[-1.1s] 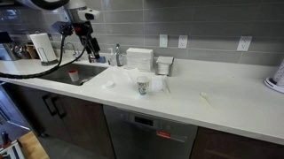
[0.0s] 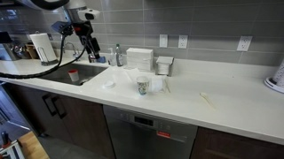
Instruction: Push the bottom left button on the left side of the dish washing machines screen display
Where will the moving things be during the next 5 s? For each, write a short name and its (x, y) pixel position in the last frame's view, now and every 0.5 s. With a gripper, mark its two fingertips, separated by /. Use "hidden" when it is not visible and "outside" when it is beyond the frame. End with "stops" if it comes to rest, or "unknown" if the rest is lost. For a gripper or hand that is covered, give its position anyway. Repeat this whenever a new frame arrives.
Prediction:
gripper: (98, 58)/(91, 54) (103, 71)/(94, 65) (102, 94)/(92, 84) (97, 106)/(87, 94) (98, 114)/(89, 102) (98, 113)/(89, 101) (99, 122)/(91, 113) (104, 124)/(102, 121) (114, 121)/(113, 121) (119, 119)/(119, 118) (119, 118)/(119, 117)

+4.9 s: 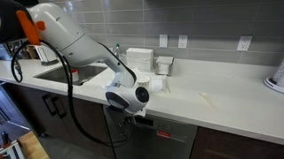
gripper: (120, 118)/(119, 117) (119, 118)/(119, 117) (120, 118)/(120, 118) (121, 118)/(121, 117) (120, 118)/(120, 118) (119, 118)/(119, 117) (119, 117)/(119, 116) (120, 117)/(119, 117) (120, 117)/(120, 117) (123, 120)/(122, 120) (127, 123)/(126, 122)

